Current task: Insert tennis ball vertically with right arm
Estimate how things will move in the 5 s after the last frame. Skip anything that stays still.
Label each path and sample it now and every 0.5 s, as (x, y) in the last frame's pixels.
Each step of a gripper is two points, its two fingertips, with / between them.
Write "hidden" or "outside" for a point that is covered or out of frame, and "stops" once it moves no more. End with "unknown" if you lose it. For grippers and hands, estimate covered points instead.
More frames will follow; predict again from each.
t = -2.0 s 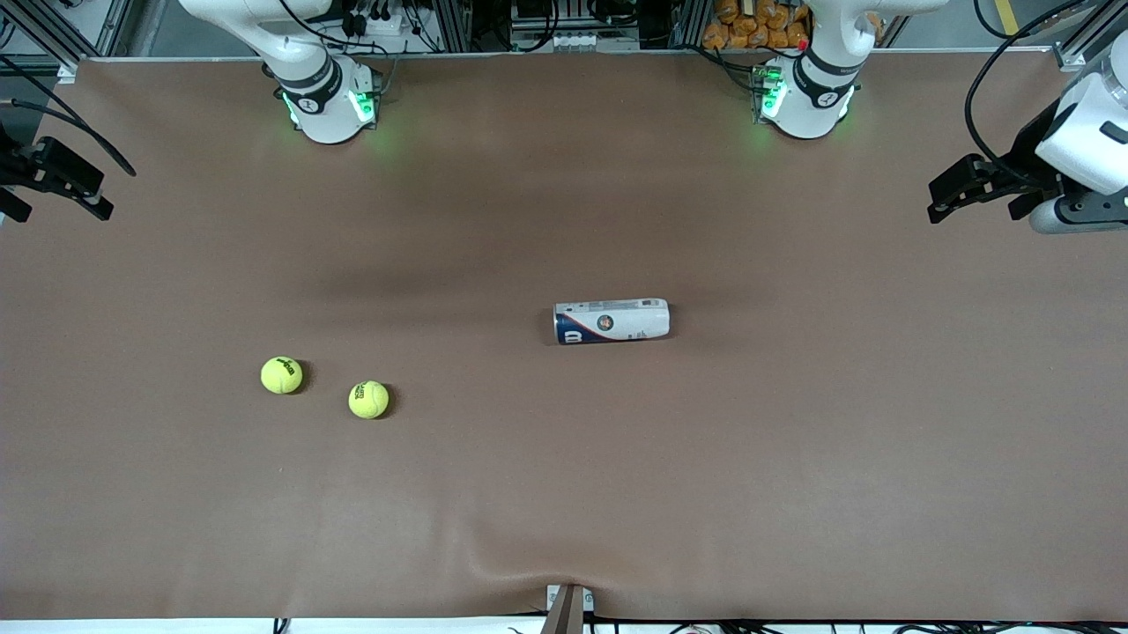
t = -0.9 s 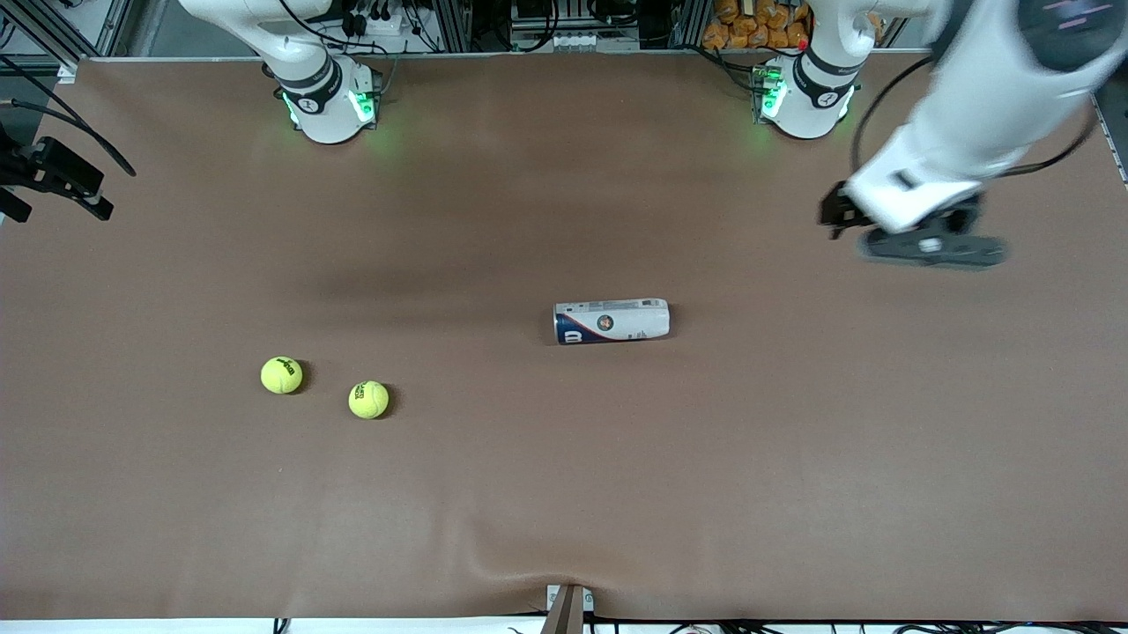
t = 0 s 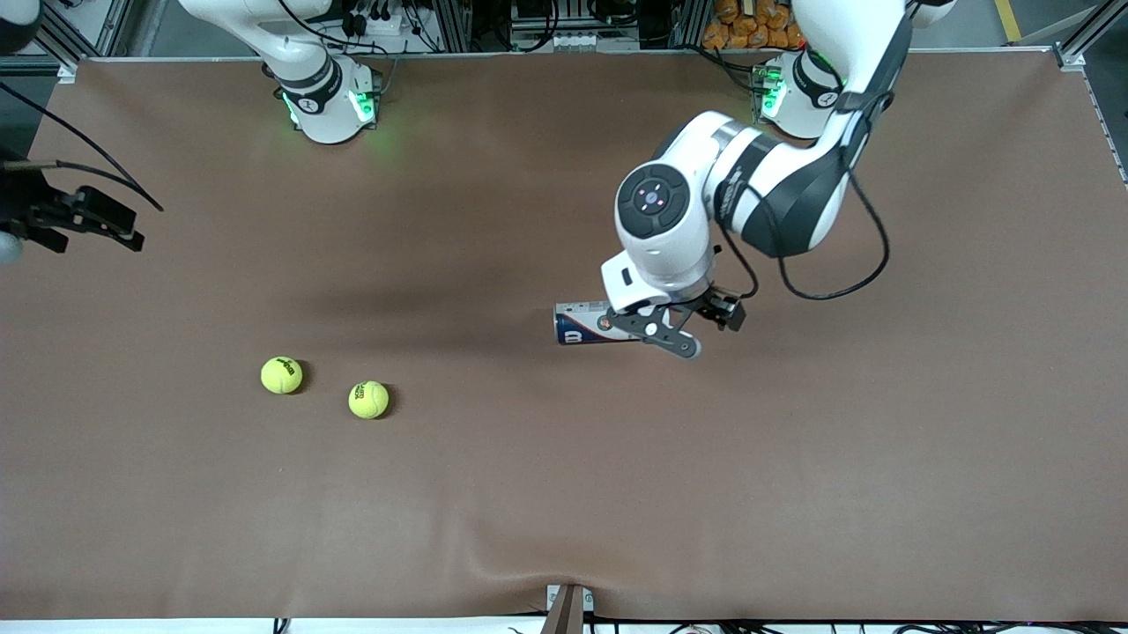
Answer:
robot's left gripper: (668, 301)/(721, 323) (646, 314)/(690, 343) (626, 309)/(660, 345) (629, 292)/(651, 333) (632, 290)/(645, 332) (631, 286)/(641, 328) (633, 295)/(641, 336) (637, 297)/(646, 338) (638, 298)/(647, 339) stops
robot's right gripper: (69, 247)/(140, 245) (94, 264)/(162, 260) (96, 267)/(163, 262) (88, 266)/(155, 262) (100, 281)/(163, 278) (135, 310)/(195, 307) (211, 345)/(268, 349) (279, 374)/(331, 382) (327, 381)/(375, 389) (341, 388)/(387, 396) (352, 392)/(397, 399)

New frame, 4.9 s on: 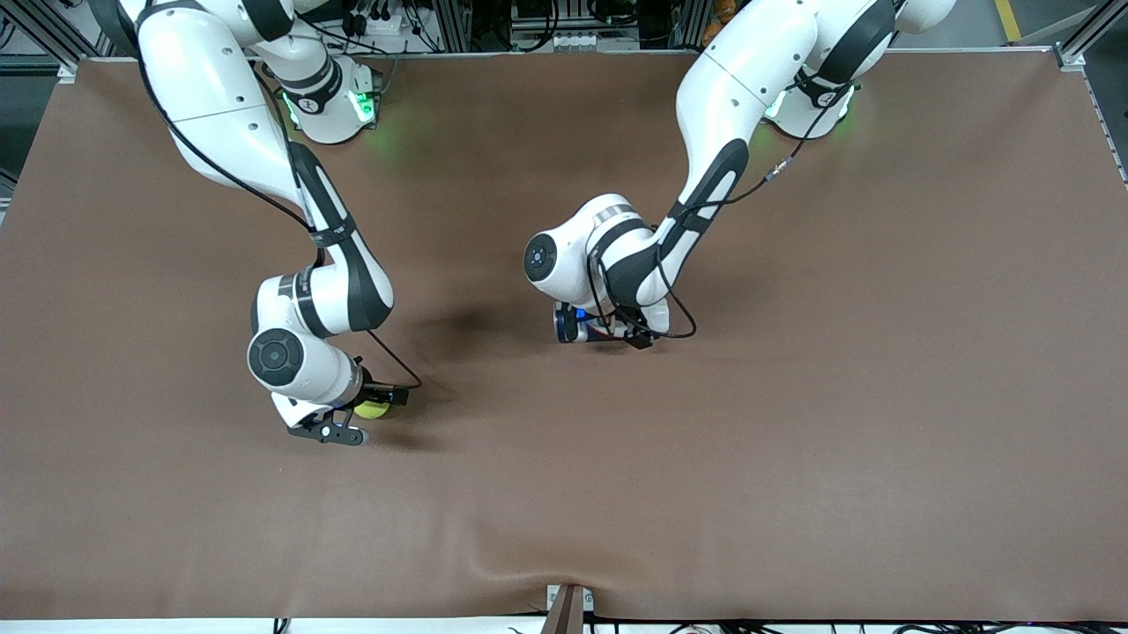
white and blue tennis ball can: (612, 321) (612, 321) (612, 321) (612, 321) (610, 321) (599, 321) (568, 326) (528, 333) (489, 338) (469, 341) (467, 343)
yellow tennis ball: (370, 400) (378, 401) (360, 395) (285, 368) (204, 333) (140, 288) (105, 266) stops
robot's left gripper: (646, 295)/(655, 335) (647, 296)/(655, 335) (648, 297)/(655, 333) (648, 299)/(655, 333) (648, 299)/(655, 333) (638, 301)/(644, 335) (607, 314)/(612, 347) (566, 328)/(573, 361) (523, 337)/(535, 369) (495, 343)/(510, 375) (474, 349)/(492, 379)
robot's right gripper: (351, 392)/(396, 399) (360, 394)/(393, 399) (352, 391)/(384, 398) (279, 365)/(315, 374) (195, 324)/(236, 333) (120, 269)/(165, 279) (89, 264)/(138, 266) stops

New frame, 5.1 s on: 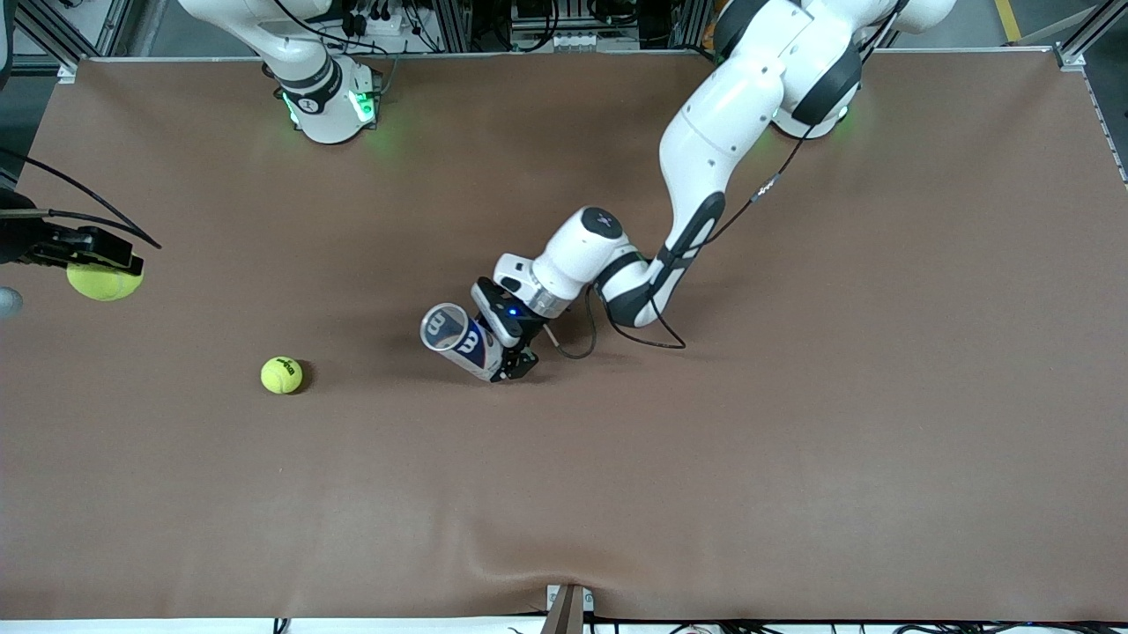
white and blue tennis ball can: (467, 343) (481, 348) (489, 350) stops
yellow tennis ball: (104, 271) (106, 272) (122, 276) (212, 301) (330, 330) (412, 337) (470, 331) (473, 332) (476, 334) (481, 338) (492, 349)
robot's right gripper: (91, 266)/(139, 268) (93, 267)/(141, 268) (100, 268)/(148, 269) (200, 290)/(245, 300) (314, 315)/(354, 331) (412, 326)/(446, 347) (456, 316)/(490, 335) (466, 314)/(499, 332) (465, 315)/(498, 334) (462, 316)/(495, 336) (462, 307)/(510, 333)

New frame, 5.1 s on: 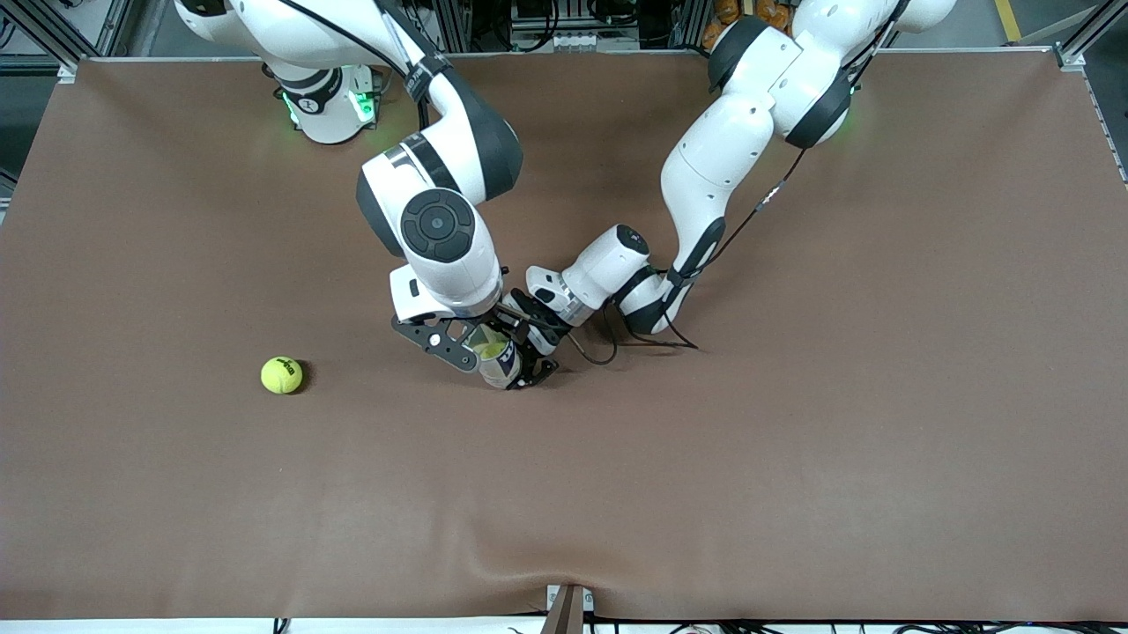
yellow tennis ball: (493, 350) (499, 359) (499, 361) (503, 365) (508, 372) (507, 371) (506, 370) (496, 358) stops
yellow tennis ball: (282, 375) (282, 375) (282, 375) (282, 375) (282, 375) (282, 375) (282, 375) (277, 375) (247, 350) (305, 328) (368, 306)
robot's right gripper: (461, 307)/(509, 333) (410, 295)/(462, 319) (253, 309)/(312, 331) (181, 344)/(237, 355) (218, 364)/(269, 371) (247, 367)/(294, 371) (256, 373)/(297, 376) (260, 373)/(293, 376) (227, 349)/(265, 352) (250, 307)/(289, 312) (346, 276)/(385, 287)

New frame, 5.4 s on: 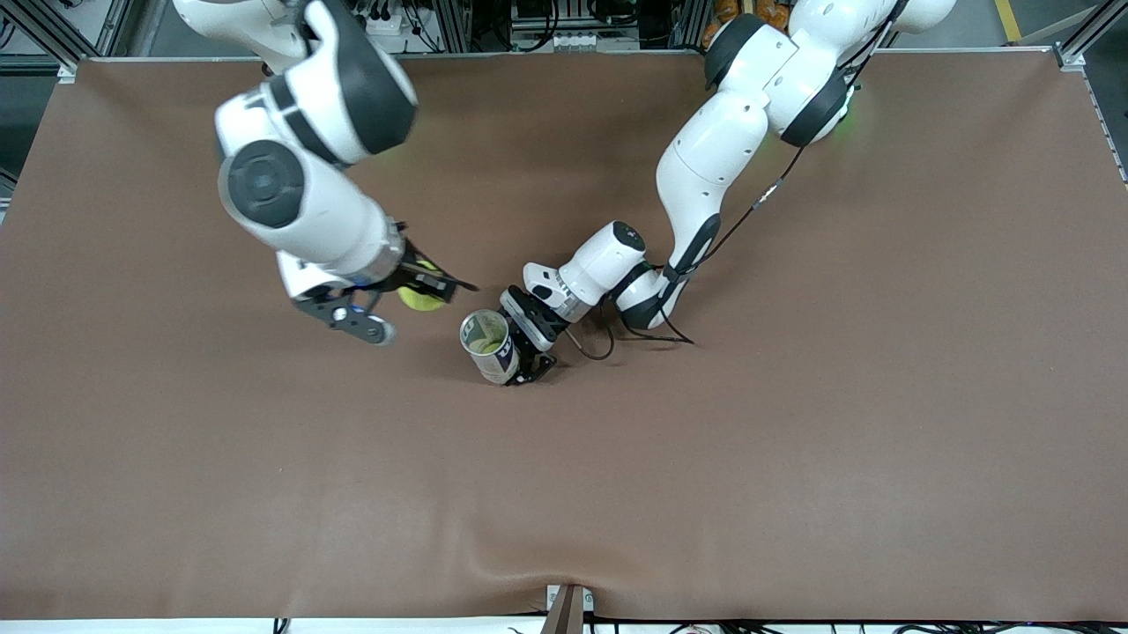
yellow tennis ball: (423, 287) (475, 310) (474, 321) (477, 325) (488, 338) stops
robot's left gripper: (483, 354)/(506, 384) (483, 354)/(506, 384) (483, 354)/(506, 384) (483, 354)/(506, 384) (484, 354)/(508, 385) (485, 352)/(512, 387) (492, 345)/(519, 380) (520, 333)/(551, 368) (545, 334)/(583, 370) (605, 348)/(655, 377) (712, 326)/(778, 344)
robot's right gripper: (408, 278)/(445, 294) (467, 298)/(500, 316) (459, 307)/(492, 326) (462, 309)/(494, 328) (454, 304)/(501, 331) (428, 302)/(476, 330) (279, 280)/(334, 307) (145, 275)/(205, 297) (56, 276)/(119, 293) (20, 280)/(87, 295) outside/(38, 265)

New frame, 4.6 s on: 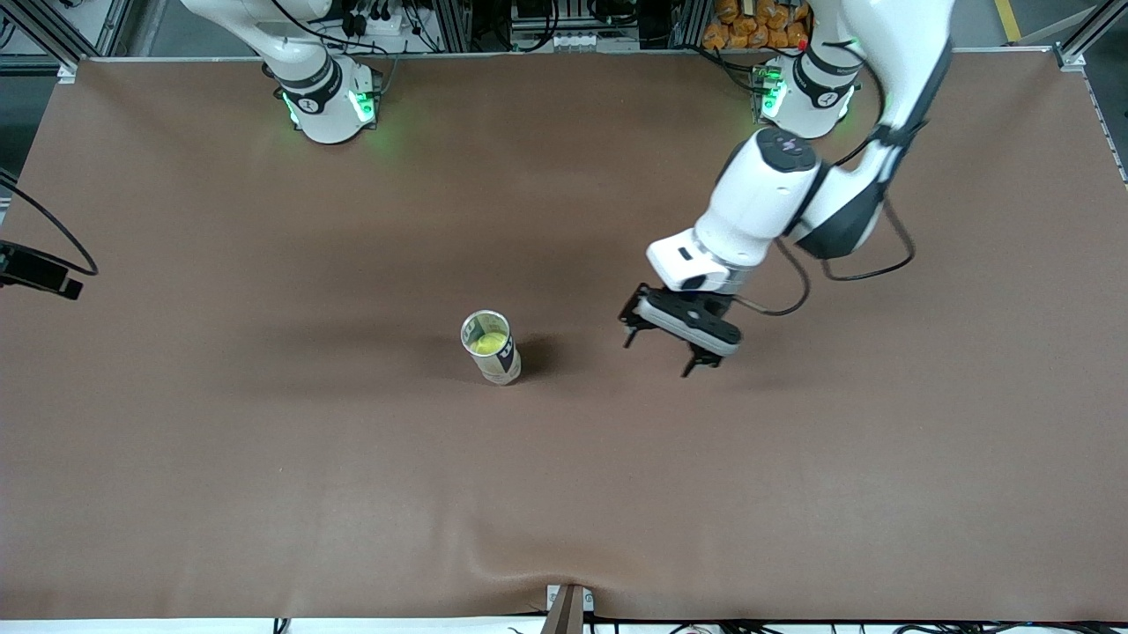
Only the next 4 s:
robot's left gripper: (627, 347)/(680, 374) (745, 318)/(814, 333) (885, 271)/(961, 273) (950, 237)/(1031, 232) (977, 227)/(1060, 222) (975, 219)/(1056, 212) (965, 208)/(1040, 201) (971, 204)/(1045, 196) (984, 206)/(1059, 197)
robot's right gripper: (8, 281)/(77, 292) outside/(43, 252) outside/(63, 251) outside/(65, 242) (8, 210)/(84, 209) (19, 207)/(95, 205) stops

